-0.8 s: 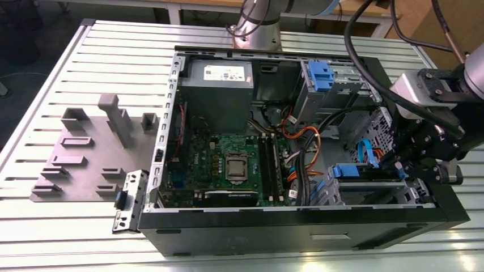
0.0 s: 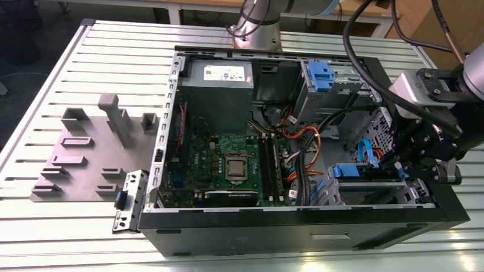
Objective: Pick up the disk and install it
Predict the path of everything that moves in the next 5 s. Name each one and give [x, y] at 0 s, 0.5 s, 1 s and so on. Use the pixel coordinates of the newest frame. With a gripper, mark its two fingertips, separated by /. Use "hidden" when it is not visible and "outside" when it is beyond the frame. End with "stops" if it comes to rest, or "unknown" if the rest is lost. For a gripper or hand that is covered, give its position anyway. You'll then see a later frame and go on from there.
gripper: [388, 163]/[389, 167] [387, 163]/[389, 167] [387, 164]/[388, 168] [386, 165]/[387, 169] [386, 165]/[387, 169] [385, 166]/[386, 170] [384, 163]/[387, 173] [383, 162]/[387, 174] [385, 160]/[389, 172] [392, 153]/[396, 166] [398, 147]/[403, 159]

